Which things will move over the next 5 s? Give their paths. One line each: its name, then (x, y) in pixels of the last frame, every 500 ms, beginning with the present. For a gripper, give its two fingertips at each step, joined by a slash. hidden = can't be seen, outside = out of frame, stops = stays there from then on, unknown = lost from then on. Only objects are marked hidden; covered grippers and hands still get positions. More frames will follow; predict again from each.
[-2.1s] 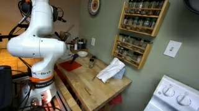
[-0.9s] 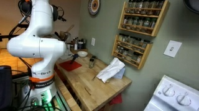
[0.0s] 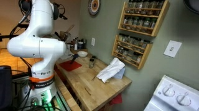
gripper: (68, 19)/(66, 19) (68, 18)/(68, 18) (70, 20)/(71, 20) (72, 21)/(72, 21) (75, 25)/(75, 25) (73, 26)/(72, 25) (73, 27)/(71, 26) (74, 27)/(72, 27) (73, 27)/(72, 27) (72, 26)/(72, 26) (69, 25)/(69, 25)

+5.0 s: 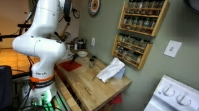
gripper: (69, 25)/(69, 25) (68, 25)/(68, 25) (68, 25)/(67, 25) (67, 25)/(67, 25) (67, 24)/(66, 24) (66, 24)/(66, 24) (65, 28)/(64, 27) (66, 29)/(63, 28) (70, 22)/(67, 22) (76, 18)/(70, 17) (78, 18)/(71, 16)

